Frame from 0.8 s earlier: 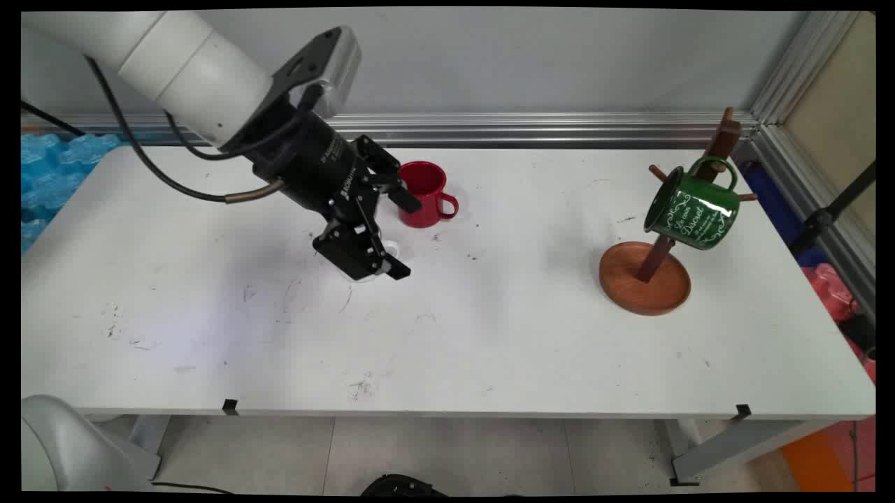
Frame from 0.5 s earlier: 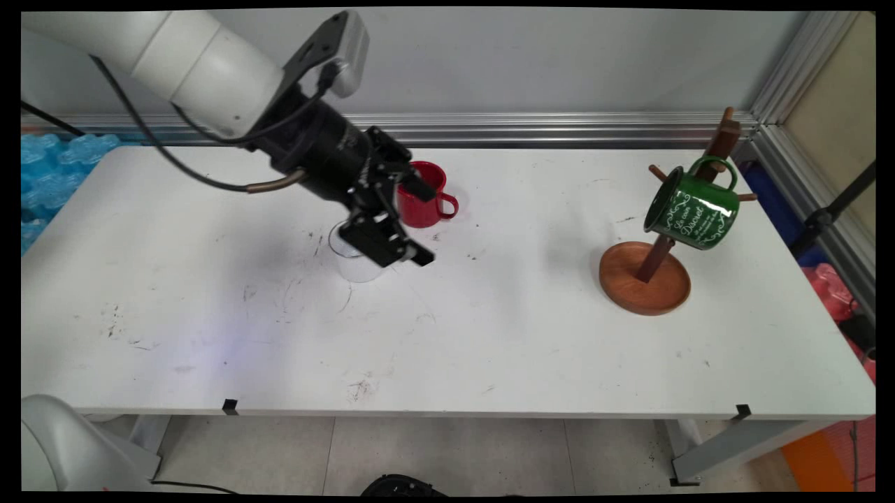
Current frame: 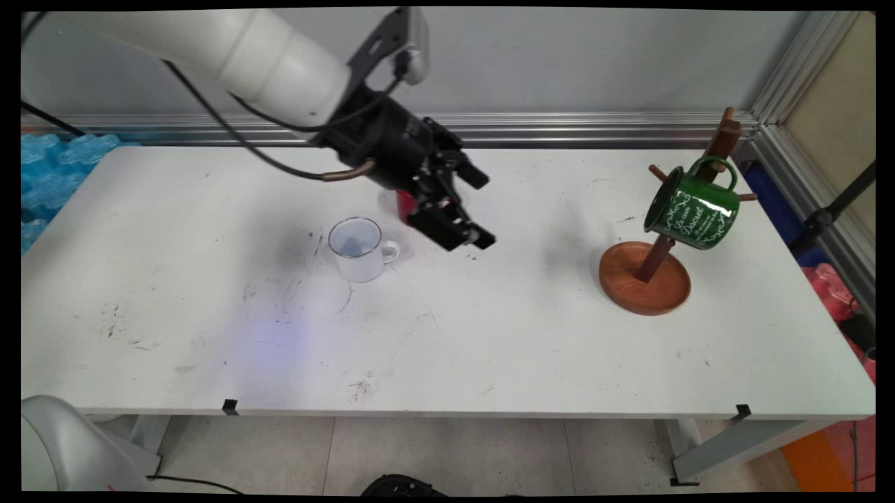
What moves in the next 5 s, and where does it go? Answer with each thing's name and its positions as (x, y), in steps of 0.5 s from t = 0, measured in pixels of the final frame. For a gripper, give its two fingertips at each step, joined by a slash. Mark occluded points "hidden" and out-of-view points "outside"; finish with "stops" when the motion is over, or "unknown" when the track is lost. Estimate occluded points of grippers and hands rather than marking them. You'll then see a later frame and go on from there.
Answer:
green mug with white lettering: (694, 207) (694, 207) (694, 207) (694, 207) (694, 207) (694, 207) (694, 206) (694, 203) (697, 201) (705, 201) (715, 208)
black two-finger gripper: (489, 240)/(484, 182) (558, 232)/(546, 176) (599, 234)/(584, 183) (637, 236)/(619, 190) (653, 236)/(636, 195) (668, 236)/(653, 199) (682, 235)/(668, 203) (686, 225)/(676, 205) (691, 218)/(684, 207) (696, 219)/(689, 207) (699, 226)/(694, 214)

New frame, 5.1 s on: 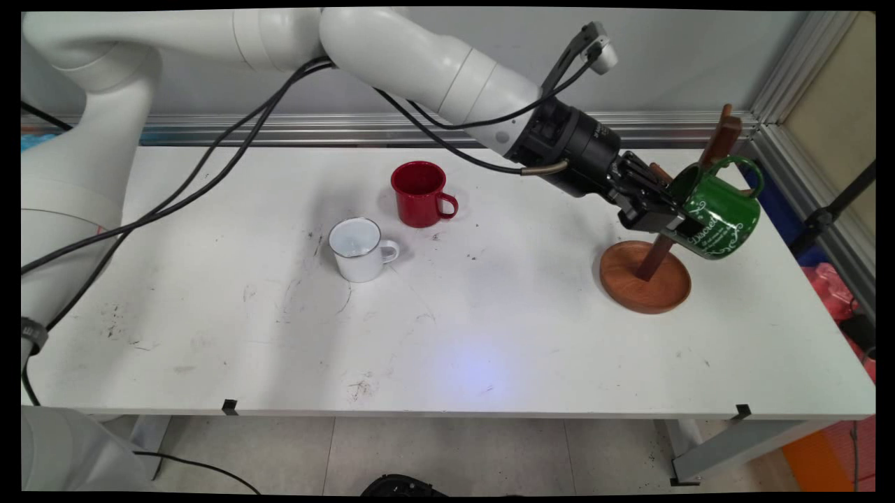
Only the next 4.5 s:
green mug with white lettering: (717, 211) (693, 210) (629, 210) (562, 218) (508, 239) (460, 260) (431, 279) (412, 291) (400, 299) (395, 304)
black two-finger gripper: (699, 229)/(695, 217) (677, 229)/(673, 217) (616, 231)/(614, 218) (551, 239)/(550, 226) (496, 261)/(496, 247) (447, 282)/(449, 268) (418, 299)/(421, 285) (397, 309)/(400, 297) (384, 318)/(387, 305) (379, 323)/(382, 309)

